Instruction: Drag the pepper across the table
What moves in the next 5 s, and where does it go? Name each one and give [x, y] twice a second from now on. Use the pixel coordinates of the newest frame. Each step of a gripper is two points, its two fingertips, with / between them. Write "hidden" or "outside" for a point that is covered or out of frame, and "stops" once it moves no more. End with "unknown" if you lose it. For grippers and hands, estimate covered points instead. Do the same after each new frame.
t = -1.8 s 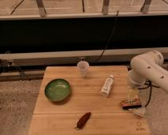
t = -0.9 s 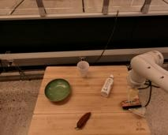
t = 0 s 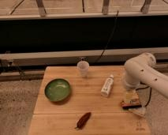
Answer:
robot's right gripper: [126, 100]/[120, 81] [119, 103]/[110, 84] [111, 106]/[101, 89] [107, 110]/[94, 94] [102, 113]/[88, 99] [100, 116]/[86, 102] [99, 117]/[84, 104] [99, 118]/[84, 106] [99, 119]/[84, 107] [99, 120]/[84, 108] [99, 120]/[83, 109]

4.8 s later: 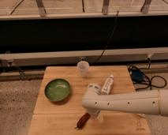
robot's right gripper: [99, 120]/[84, 108] [99, 121]/[83, 109] [99, 121]/[84, 110] [100, 121]/[84, 110] [100, 121]/[84, 111] [100, 122]/[84, 111] stops

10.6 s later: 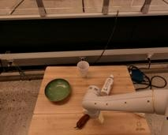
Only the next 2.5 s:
dark red pepper: [83, 121] [83, 121] [83, 121] [89, 124] [96, 127] [97, 127]
robot's right gripper: [100, 120]/[83, 113] [99, 120]/[84, 113] [97, 119]/[85, 113] [93, 117]/[91, 116] [96, 116]/[94, 116] [98, 117]/[97, 116]

